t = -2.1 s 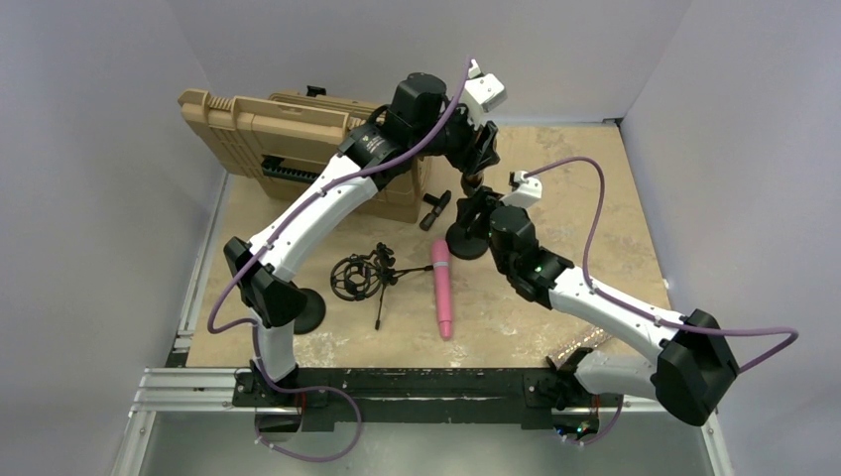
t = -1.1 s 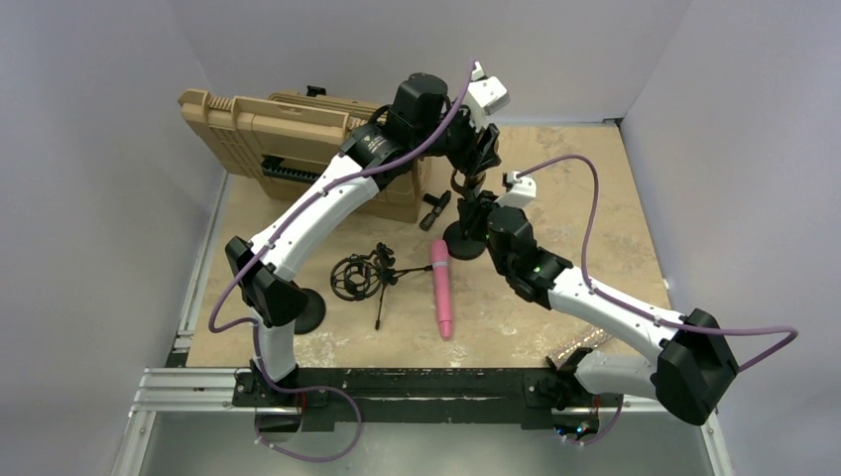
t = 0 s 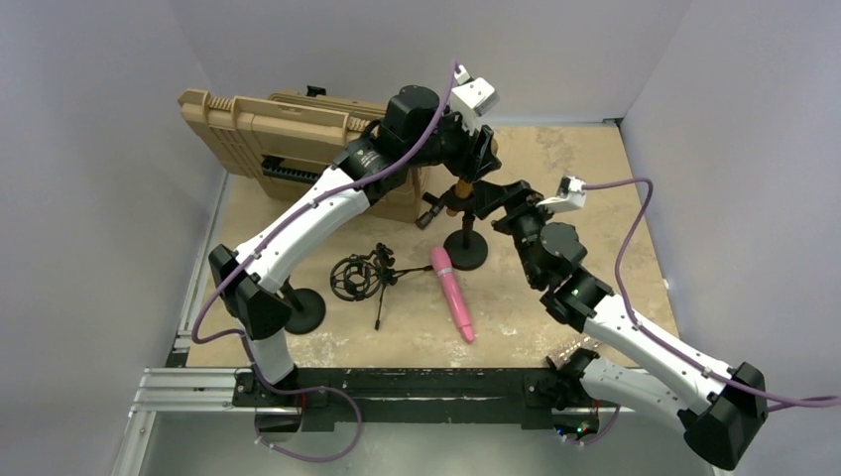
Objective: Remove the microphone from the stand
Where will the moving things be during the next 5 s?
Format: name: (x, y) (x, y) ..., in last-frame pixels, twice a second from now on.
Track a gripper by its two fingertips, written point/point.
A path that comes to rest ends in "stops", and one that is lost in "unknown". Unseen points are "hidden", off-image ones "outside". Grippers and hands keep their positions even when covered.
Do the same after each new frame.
gold microphone: (469, 176) (469, 180) (467, 175) (427, 172) (391, 214) (385, 246) (379, 251) (386, 247) (393, 252) stops
black round-base microphone stand: (465, 230) (469, 237) (461, 237) (432, 237) (405, 279) (399, 305) stops
pink microphone: (452, 293) (449, 295) (473, 292) (511, 290) (550, 294) (583, 299) stops
robot's left gripper: (485, 148)/(500, 163) (484, 152)/(498, 167) (479, 146)/(493, 163) (431, 137)/(447, 158) (402, 198)/(415, 218) (396, 225)/(407, 245) (388, 232)/(399, 253) (401, 223)/(413, 242) (412, 227)/(422, 247) stops
robot's right gripper: (476, 180)/(503, 191) (502, 186)/(528, 180) (483, 195)/(512, 181) (484, 202)/(512, 179) (450, 218)/(476, 188) (419, 276)/(431, 236) (414, 285)/(425, 243) (428, 286)/(440, 245) (414, 285)/(426, 248) (394, 293)/(405, 261) (387, 289)/(397, 262)

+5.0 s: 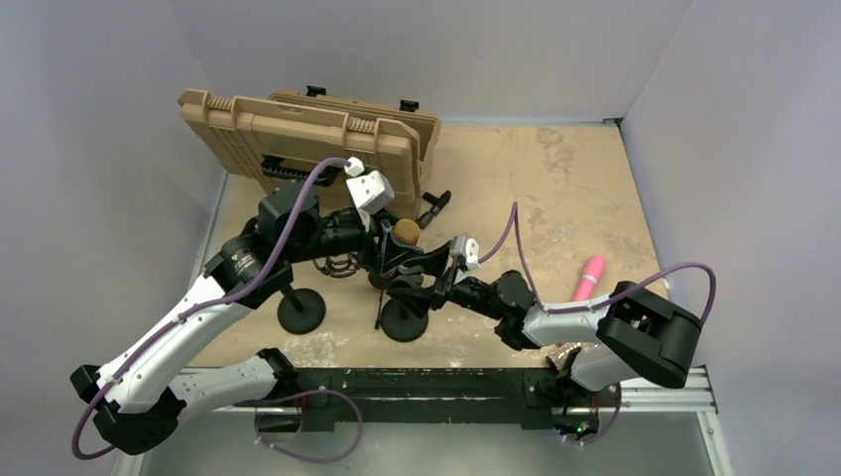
robot's right gripper: (387, 289)/(397, 262) (388, 285)/(396, 265) (387, 287)/(395, 266) (404, 290)/(415, 257) (392, 302)/(403, 272) (391, 296)/(402, 269) (392, 292)/(400, 271) (389, 292)/(398, 270) (388, 295)/(401, 267) (387, 295)/(397, 274) (385, 293)/(395, 274)

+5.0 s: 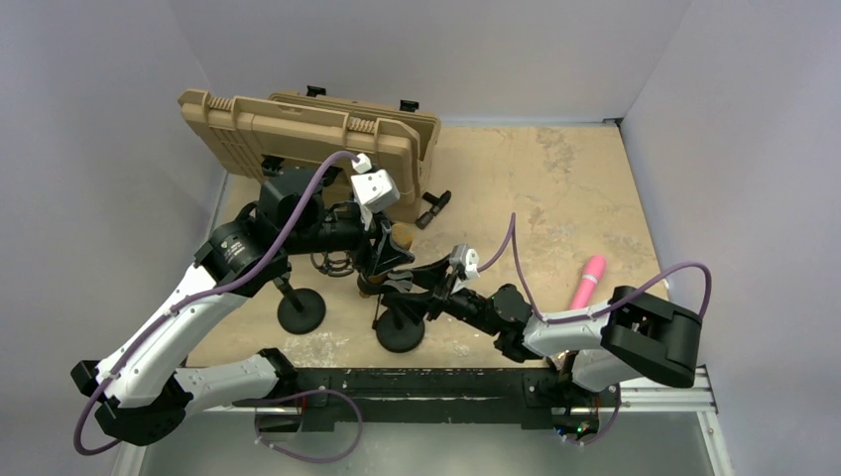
robot's right gripper: (385, 294)/(394, 274) (390, 301)/(402, 276) (389, 303)/(398, 282) (386, 301)/(396, 281) (392, 305)/(407, 279) (399, 323)/(417, 293) (393, 312)/(416, 271) (380, 310)/(397, 275) (382, 307)/(393, 283) (377, 314)/(398, 270) (383, 313)/(402, 272)

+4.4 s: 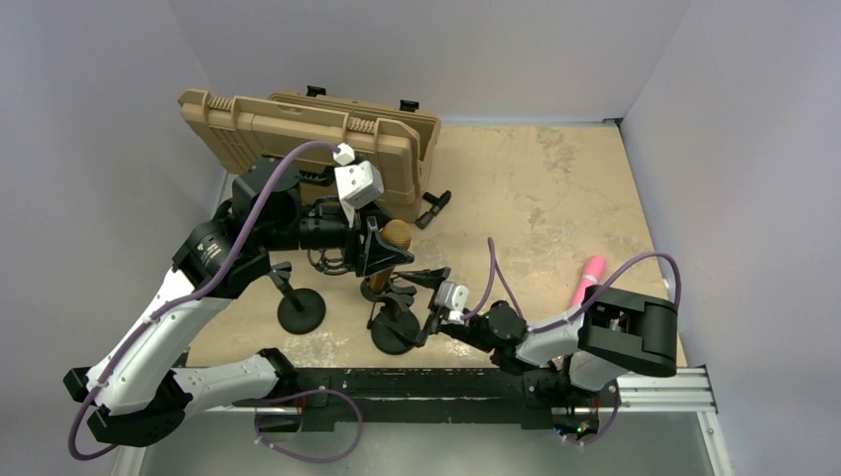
gold microphone: (385, 256) (386, 256) (386, 256) (385, 253) (372, 229) hidden hidden hidden hidden (302, 268) (308, 248)
robot's left gripper: (407, 231)/(413, 254) (407, 231)/(413, 254) (407, 230)/(414, 254) (407, 227)/(414, 251) (378, 195)/(384, 228) (337, 188)/(350, 218) (280, 182)/(307, 195) (219, 188)/(246, 183) (212, 243)/(220, 222) (265, 276)/(263, 257) (253, 269)/(249, 231)
robot's right gripper: (376, 317)/(396, 273) (380, 312)/(399, 271) (387, 307)/(400, 278) (390, 297)/(397, 283) (386, 299)/(397, 278) (389, 296)/(414, 256) (447, 263)/(474, 225) (443, 266)/(469, 228) (464, 269)/(488, 231) (459, 269)/(484, 231) (455, 259)/(480, 226)

